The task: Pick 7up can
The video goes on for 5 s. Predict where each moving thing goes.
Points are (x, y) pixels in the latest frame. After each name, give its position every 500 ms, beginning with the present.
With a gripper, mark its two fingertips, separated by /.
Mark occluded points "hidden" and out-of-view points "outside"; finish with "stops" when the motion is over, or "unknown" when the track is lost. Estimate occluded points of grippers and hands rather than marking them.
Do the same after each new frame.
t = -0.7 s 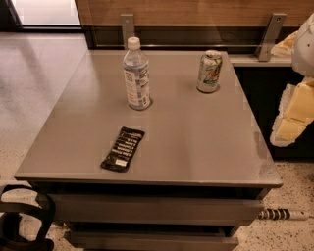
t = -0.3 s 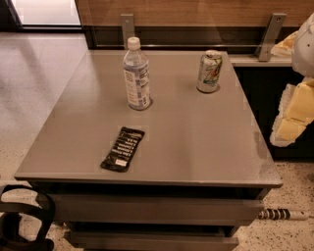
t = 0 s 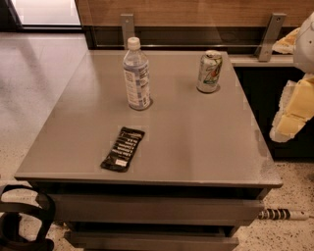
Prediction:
robot gripper: (277, 137)/(275, 47) (282, 116)/(304, 37) (277, 100)/(312, 33) (265, 88)/(309, 35) (250, 79)/(295, 39) (242, 79)/(283, 43) (233, 79)/(270, 47) (219, 80)/(250, 51) (209, 80)/(230, 56) (203, 76)/(214, 61) (202, 73)/(211, 62)

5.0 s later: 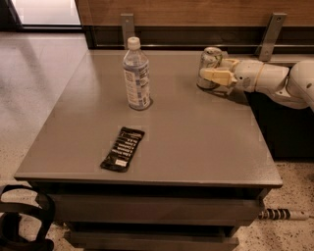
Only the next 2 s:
7up soda can: (210, 68) (208, 69) (213, 59) (221, 43) (228, 26)
robot gripper: (202, 73)/(211, 62) (201, 73)/(209, 62) (205, 64)/(215, 52) (212, 50)/(223, 36) (218, 34)/(231, 17)

